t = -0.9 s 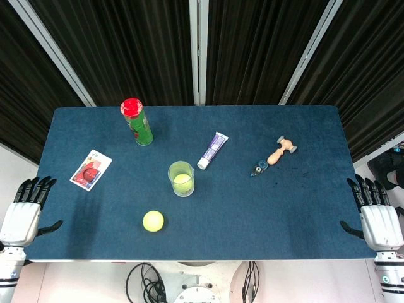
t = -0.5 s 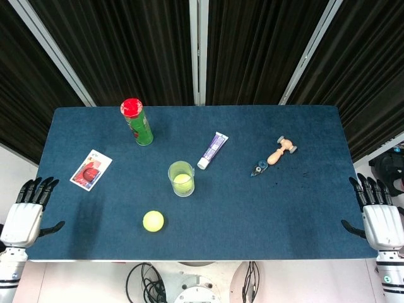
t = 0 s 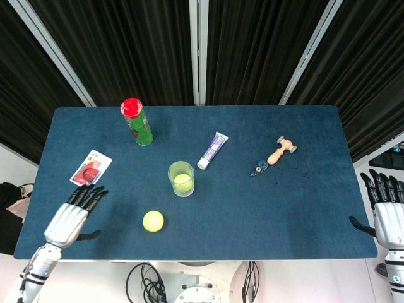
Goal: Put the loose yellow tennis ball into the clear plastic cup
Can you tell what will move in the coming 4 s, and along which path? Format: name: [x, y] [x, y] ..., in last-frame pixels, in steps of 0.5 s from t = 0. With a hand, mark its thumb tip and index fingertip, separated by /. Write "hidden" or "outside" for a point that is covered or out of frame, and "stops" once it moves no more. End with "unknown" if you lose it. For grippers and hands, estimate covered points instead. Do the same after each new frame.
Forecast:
yellow tennis ball: [153, 221] [153, 221] [153, 221] [152, 222] [147, 219] [132, 189] [182, 179] [183, 170] [179, 175]
left robot hand: [100, 232]/[108, 191] [143, 238]/[165, 203] [148, 237]/[169, 207] [152, 236]/[167, 215] [149, 230]/[160, 212] [140, 199]/[144, 182] [189, 191]/[196, 172] [190, 183]/[196, 165] [186, 184]/[201, 155]
right robot hand: [349, 217]/[361, 173] [355, 220]/[369, 176] [356, 222]/[369, 178] [356, 223]/[369, 179] [357, 222]/[371, 179] [355, 220]/[369, 178] [355, 219]/[369, 177] [357, 216]/[372, 175] [359, 215]/[373, 174]

